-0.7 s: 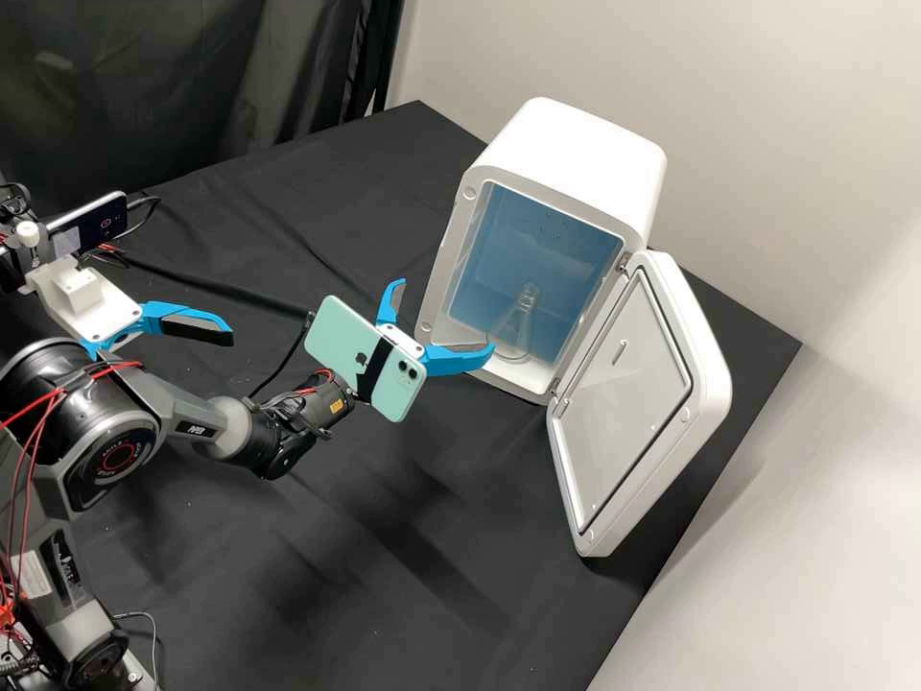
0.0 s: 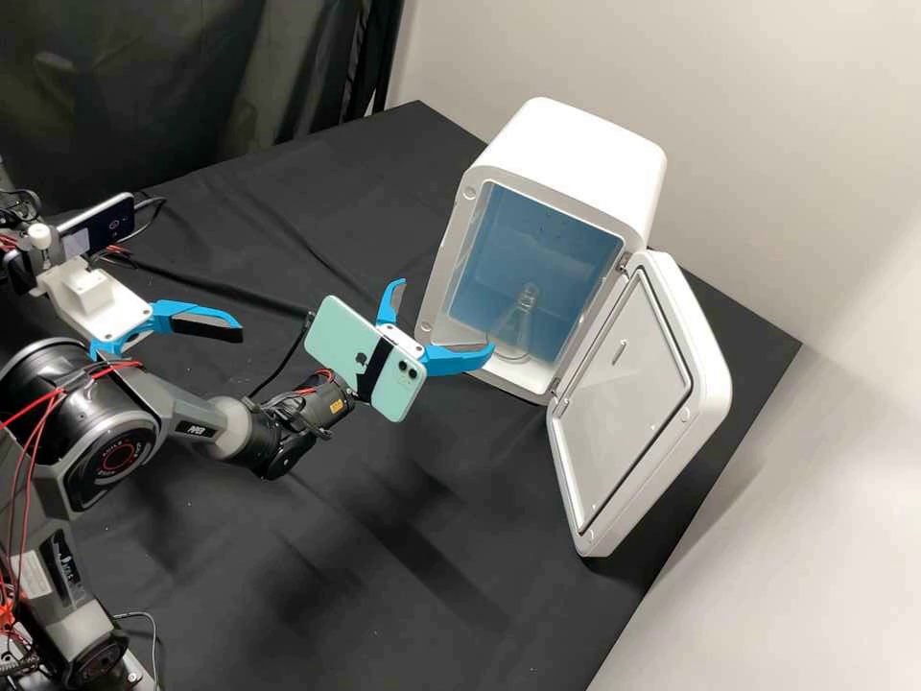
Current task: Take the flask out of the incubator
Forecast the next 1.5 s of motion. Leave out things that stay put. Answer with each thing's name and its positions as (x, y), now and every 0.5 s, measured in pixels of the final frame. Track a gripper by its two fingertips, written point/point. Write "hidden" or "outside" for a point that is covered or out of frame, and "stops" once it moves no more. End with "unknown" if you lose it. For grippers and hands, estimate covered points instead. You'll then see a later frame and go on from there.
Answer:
left gripper: (242, 337)/(157, 410) (253, 346)/(170, 421) (262, 345)/(181, 422) (276, 330)/(197, 407)

